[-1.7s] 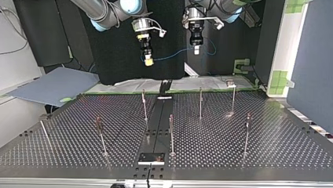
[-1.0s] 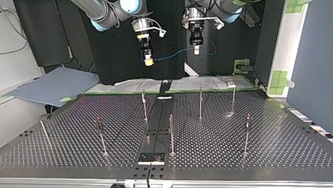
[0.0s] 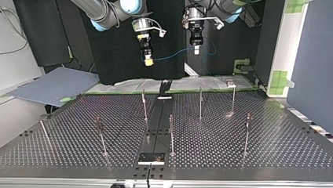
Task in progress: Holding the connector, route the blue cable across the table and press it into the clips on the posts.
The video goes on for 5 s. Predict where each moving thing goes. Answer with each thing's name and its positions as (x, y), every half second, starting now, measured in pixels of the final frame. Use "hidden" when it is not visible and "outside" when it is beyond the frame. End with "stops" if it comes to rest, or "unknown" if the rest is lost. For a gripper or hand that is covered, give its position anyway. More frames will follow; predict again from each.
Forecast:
blue cable with connector: (188, 49) (188, 49) (188, 49) (188, 49) (188, 50) (189, 50) (191, 51) (193, 52) (201, 61) (209, 70) (216, 80)
robot's left gripper: (196, 53) (196, 53) (196, 53) (196, 55) (196, 55) (196, 55) (199, 55) (204, 59) (214, 67) (234, 73) (239, 81)
robot's right gripper: (150, 62) (150, 62) (150, 62) (150, 62) (150, 62) (150, 55) (152, 56) (157, 63) (162, 75) (165, 86) (175, 90)

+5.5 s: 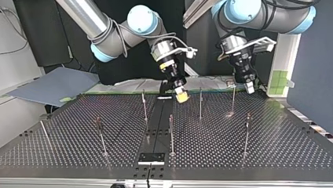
blue cable with connector: (224, 89) (235, 99) (241, 109) (242, 115) (242, 120) (242, 122) (240, 120) (238, 120) stops
robot's left gripper: (251, 92) (263, 105) (267, 116) (267, 121) (268, 129) (270, 135) (268, 130) (264, 123) (261, 113) (258, 102) (251, 104)
robot's right gripper: (184, 97) (191, 103) (195, 111) (198, 121) (196, 124) (194, 129) (192, 128) (191, 123) (191, 122) (190, 122) (189, 121)

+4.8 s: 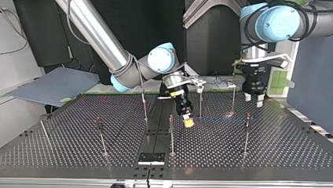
blue cable with connector: (237, 120) (237, 120) (237, 120) (235, 121) (235, 122) (235, 122) (234, 119) (228, 109) (223, 98) (219, 92) (216, 87)
robot's left gripper: (255, 103) (240, 106) (234, 117) (233, 121) (231, 130) (232, 132) (234, 129) (230, 117) (226, 103) (219, 92) (214, 88)
robot's right gripper: (190, 121) (189, 121) (189, 121) (186, 122) (185, 123) (184, 123) (185, 122) (183, 111) (176, 101) (176, 94) (176, 90)

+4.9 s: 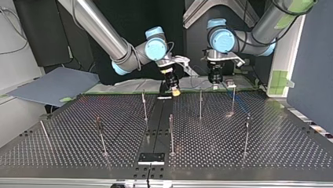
blue cable with connector: (216, 88) (214, 85) (212, 87) (212, 92) (211, 97) (211, 103) (211, 102) (210, 93) (209, 90) stops
robot's left gripper: (215, 89) (212, 87) (212, 90) (211, 96) (213, 102) (216, 112) (218, 109) (216, 92) (209, 90) (200, 85) (188, 88)
robot's right gripper: (176, 90) (173, 90) (166, 94) (166, 96) (161, 100) (157, 104) (156, 105) (160, 101) (159, 97) stops

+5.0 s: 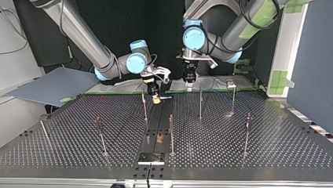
blue cable with connector: (208, 90) (208, 91) (208, 92) (208, 92) (207, 92) (206, 92) (204, 93) (199, 101) (195, 110) (193, 120) (191, 129)
robot's left gripper: (188, 88) (187, 96) (187, 99) (186, 99) (187, 102) (189, 104) (193, 106) (193, 111) (194, 120) (194, 129) (194, 141)
robot's right gripper: (158, 98) (158, 98) (158, 98) (158, 99) (155, 105) (151, 110) (144, 113) (131, 119) (133, 118) (127, 122) (121, 126)

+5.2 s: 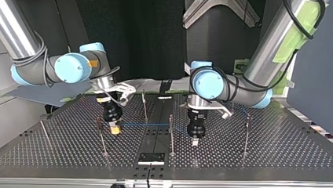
blue cable with connector: (190, 132) (189, 129) (188, 122) (188, 118) (185, 111) stops
robot's left gripper: (195, 144) (193, 137) (194, 126) (195, 121) (189, 110) (178, 109) (168, 113) (163, 113) (156, 113) (154, 123) (152, 127)

